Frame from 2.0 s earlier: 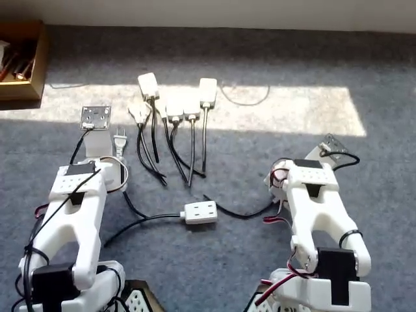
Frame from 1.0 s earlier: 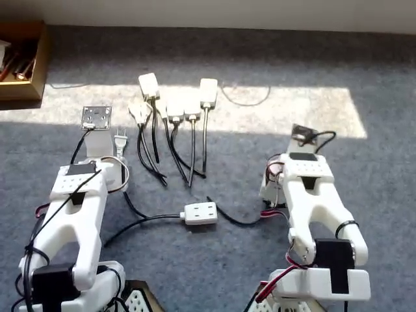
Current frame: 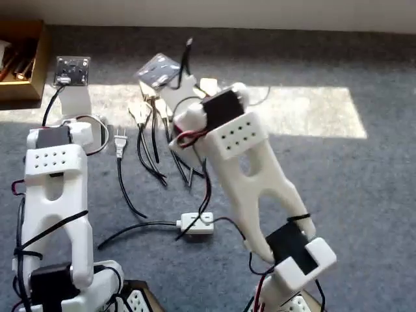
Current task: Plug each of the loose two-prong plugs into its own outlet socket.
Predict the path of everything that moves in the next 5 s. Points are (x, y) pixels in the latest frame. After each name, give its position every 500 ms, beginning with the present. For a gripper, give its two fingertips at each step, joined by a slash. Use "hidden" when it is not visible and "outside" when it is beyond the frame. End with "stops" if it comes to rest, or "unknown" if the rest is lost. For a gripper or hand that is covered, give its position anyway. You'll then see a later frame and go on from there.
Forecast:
white two-prong plug with black cord: (205, 193) (203, 222) (201, 237) (201, 236) (206, 237) (211, 236) (214, 239) (207, 230) (200, 221) (197, 221) (195, 222)
left gripper: (86, 144)/(103, 143) (89, 162)/(127, 164) (103, 170)/(162, 187) (121, 171)/(185, 192) (121, 172)/(183, 189) (113, 171)/(172, 180) (80, 162)/(134, 154) (79, 160)/(133, 152) stops
right gripper: (198, 169)/(209, 162) (197, 203)/(208, 196) (196, 222)/(207, 214) (196, 221)/(208, 214) (200, 220)/(212, 213) (203, 220)/(216, 213) (209, 230)/(221, 222) (206, 224)/(219, 217) (204, 217)/(217, 211) (205, 217)/(220, 213) (206, 219)/(223, 216)

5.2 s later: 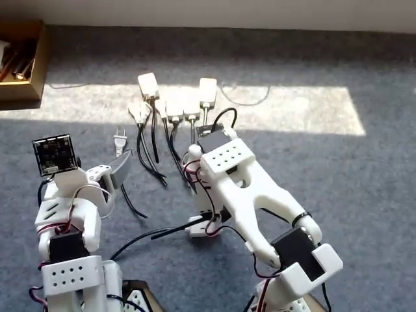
white outlet socket with black cord: (194, 227) (194, 227) (194, 228) (194, 228) (195, 227) (178, 192) (151, 144) hidden hidden hidden hidden
white two-prong plug with black cord: (194, 222) (194, 223) (193, 223) (195, 231) (198, 235) (182, 197) (157, 151) hidden hidden (3, 131) (6, 130)
left gripper: (78, 158)/(131, 150) (111, 172)/(153, 187) (144, 185)/(174, 224) (174, 207)/(184, 250) (199, 214)/(202, 249) (189, 181)/(193, 207) (164, 133)/(170, 159) outside outside (79, 73)/(122, 78) (116, 97)/(154, 114)
right gripper: (207, 220)/(225, 217) (257, 179)/(276, 177) (308, 138)/(328, 138) (300, 197)/(314, 197) (293, 211)/(306, 211) (290, 211)/(303, 211) (289, 211)/(302, 211) (288, 211)/(301, 211) stops

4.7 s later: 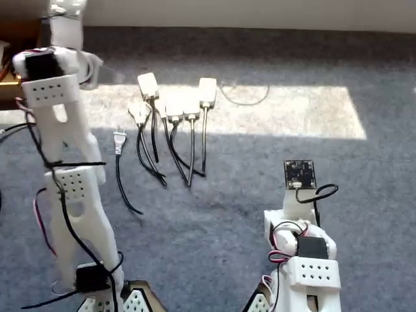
white outlet socket with black cord: (150, 96) (150, 96) (150, 96) (150, 96) (150, 96) (151, 97) (153, 100) (155, 104) (155, 104) hidden hidden
left gripper: (79, 73)/(122, 78) (140, 114)/(176, 138) (142, 116)/(162, 138) (142, 115)/(163, 139) (142, 112)/(169, 139) (144, 114)/(163, 135) (148, 120)/(165, 135) (151, 125)/(166, 135) (143, 112)/(163, 133) (149, 107)/(166, 122) (148, 104)/(163, 115)

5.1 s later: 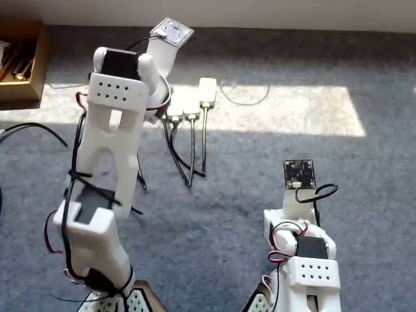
white outlet socket with black cord: hidden (153, 99) (153, 98) (152, 95) (154, 111) (175, 203) (194, 229) (190, 232) (187, 236) (183, 239) (182, 239)
left gripper: (146, 104)/(161, 115) (145, 114)/(161, 123) (145, 115)/(161, 123) (145, 110)/(160, 118) (149, 122)/(165, 133) (165, 197)/(177, 214) (181, 228)/(195, 243) (179, 228)/(191, 244) (176, 228)/(187, 245) (173, 228)/(183, 246) (172, 227)/(183, 246)

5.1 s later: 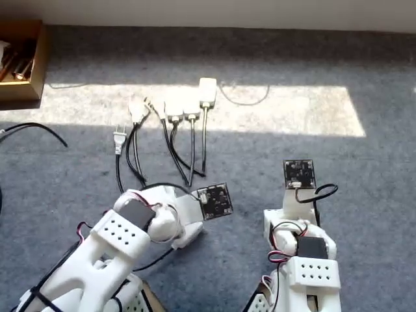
white outlet socket with black cord: (182, 239) (187, 258) (184, 252) (181, 247) (177, 244) (165, 245) (144, 222) (151, 224) stops
left gripper: (172, 227)/(183, 246) (185, 246)/(184, 267) (181, 242)/(181, 263) (178, 237)/(178, 259) (174, 235)/(173, 257) (163, 234)/(158, 255) (140, 213)/(141, 236) (141, 204)/(145, 233) (117, 169)/(129, 187) (92, 137)/(114, 142) (104, 134)/(122, 141)

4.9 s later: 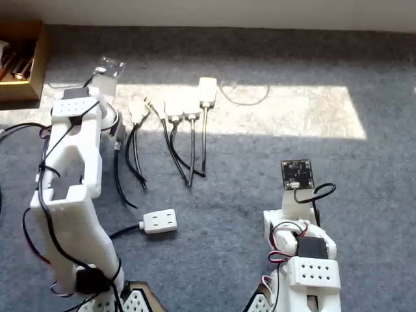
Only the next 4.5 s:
white two-prong plug with black cord: (117, 155) (117, 158) (130, 142) (184, 173) (217, 206) (217, 218) (217, 231) (214, 236) (212, 239) (209, 243)
left gripper: (101, 133)/(121, 142) (114, 135)/(127, 140) (131, 124)/(143, 130) (197, 163)/(204, 174) (206, 180)/(215, 192) (153, 159)/(171, 169) (100, 137)/(127, 145) (79, 141)/(103, 146) (65, 151)/(84, 154) (52, 160)/(67, 161)
right gripper: (285, 213)/(304, 213) (285, 213)/(308, 213) (285, 213)/(314, 213) (293, 216)/(326, 218) (287, 216)/(320, 218) (267, 214)/(300, 212) (247, 212)/(280, 205) (235, 215)/(262, 209) (224, 219)/(245, 216) (214, 224)/(228, 224)

